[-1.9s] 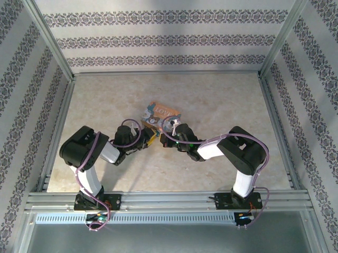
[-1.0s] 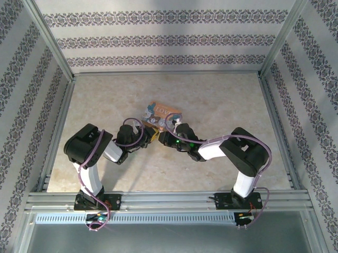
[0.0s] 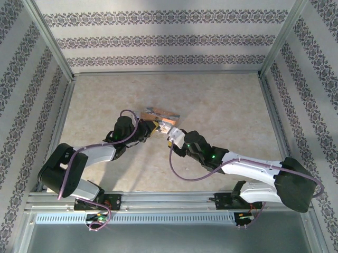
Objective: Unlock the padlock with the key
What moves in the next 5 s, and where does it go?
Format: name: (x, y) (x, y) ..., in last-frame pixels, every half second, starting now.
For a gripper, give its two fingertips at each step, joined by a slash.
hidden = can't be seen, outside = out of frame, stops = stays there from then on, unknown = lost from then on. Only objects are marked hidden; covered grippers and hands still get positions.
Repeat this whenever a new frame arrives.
small blue padlock: (157, 131) (157, 131) (158, 131) (158, 132) (158, 131) (158, 130) hidden hidden hidden (163, 136) (163, 136)
robot's left gripper: (157, 126)/(157, 125) (156, 128)/(157, 127) (157, 129)/(158, 128) (158, 129)/(158, 128) (158, 130)/(159, 129) (158, 129)/(158, 128) (158, 127)/(158, 126) (158, 127)/(158, 126) (160, 129)/(160, 128) (161, 136)/(162, 135) (160, 138)/(163, 134)
robot's right gripper: (170, 141)/(176, 134) (169, 142)/(172, 130) (163, 139)/(164, 133) (162, 138)/(162, 133) (161, 137)/(161, 134) (161, 134)/(162, 133) (161, 132)/(161, 132) (161, 132)/(161, 132) (160, 134)/(164, 130) (170, 127)/(178, 121) (179, 126)/(189, 121)

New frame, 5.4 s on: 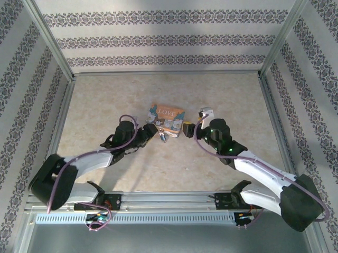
robot's left gripper: (152, 136)/(158, 129) (131, 122)/(141, 114) (147, 117)/(154, 111) (147, 125)/(154, 120) (142, 115)/(150, 111) (158, 109)/(165, 106) (159, 114)/(166, 112) (158, 115)/(165, 113) stops
robot's right gripper: (185, 122)/(198, 119) (183, 122)/(196, 125) (173, 118)/(184, 124) (169, 110)/(180, 116) (179, 118)/(189, 119) (167, 138)/(174, 138) (165, 138)/(171, 139) (165, 137)/(169, 138) (164, 136)/(167, 137) (168, 136)/(169, 137) (171, 135)/(172, 135)

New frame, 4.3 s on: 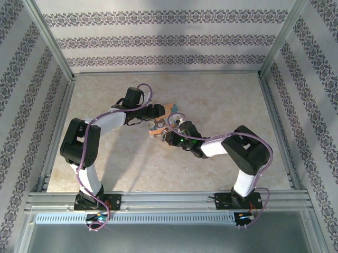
small silver key: (163, 140) hidden hidden hidden hidden hidden hidden (171, 139) stops
robot's right gripper: (166, 137)/(167, 137) (170, 136)/(171, 136) (172, 134)/(172, 134) (172, 133)/(172, 133) (171, 132)/(175, 132) (170, 134)/(180, 134) (178, 130)/(195, 132) (179, 133)/(187, 136) (173, 130)/(177, 133) (170, 129)/(173, 131) (169, 130)/(171, 132)

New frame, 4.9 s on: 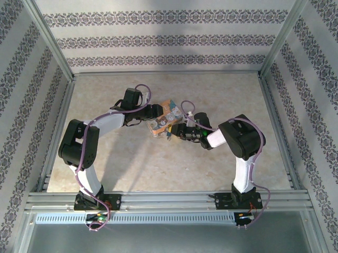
small silver key: (169, 139) (168, 138) (167, 137) (166, 136) (166, 133) stops
robot's right gripper: (169, 130)/(171, 132) (170, 131)/(171, 131) (171, 130)/(171, 130) (171, 130)/(171, 130) (173, 126)/(173, 127) (176, 125)/(177, 125) (176, 122)/(181, 127) (170, 124)/(176, 126) (169, 121)/(175, 123) (167, 123)/(171, 125) (168, 123)/(175, 125)

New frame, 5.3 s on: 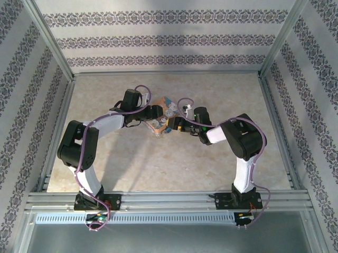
small blue padlock: (168, 129) (167, 130) (167, 132) (167, 133) (168, 132) (171, 129) (175, 124) (182, 120) (187, 132) (183, 142) (179, 153)
small silver key: (164, 133) (163, 134) (164, 136) (164, 137) (164, 136) (167, 132) (172, 128) (180, 123) (186, 137) (183, 148) (179, 158)
robot's left gripper: (155, 115)/(163, 113) (155, 115)/(162, 113) (154, 115)/(162, 113) (154, 115)/(162, 113) (154, 115)/(162, 113) (154, 115)/(161, 113) (149, 117)/(158, 115) (126, 111)/(140, 111) (98, 123)/(118, 121) (95, 128)/(115, 125) (95, 128)/(115, 125)
robot's right gripper: (167, 122)/(173, 123) (164, 124)/(169, 125) (166, 126)/(169, 127) (168, 128)/(169, 129) (170, 128)/(170, 128) (174, 124)/(174, 124) (179, 120)/(179, 120) (185, 115)/(185, 115) (189, 127)/(189, 127) (183, 144)/(183, 144) (178, 151)/(178, 151)

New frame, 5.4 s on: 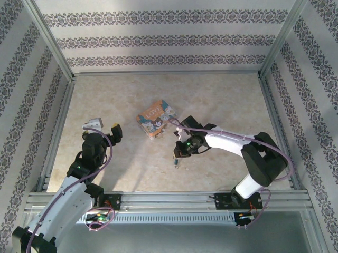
robot's left gripper: (95, 128)/(115, 125) (95, 128)/(115, 124) (90, 123)/(111, 120) (86, 123)/(107, 119) (84, 128)/(105, 123) (88, 129)/(108, 125) (85, 129)/(105, 124) (89, 127)/(108, 124) (91, 124)/(110, 121) (98, 123)/(116, 122) (98, 117)/(116, 116)
robot's right gripper: (176, 156)/(176, 156) (172, 158)/(174, 158) (178, 144)/(183, 143) (204, 121)/(215, 120) (218, 124)/(237, 126) (218, 125)/(236, 125) (216, 120)/(234, 120) (216, 120)/(233, 119) (218, 116)/(235, 115) stops

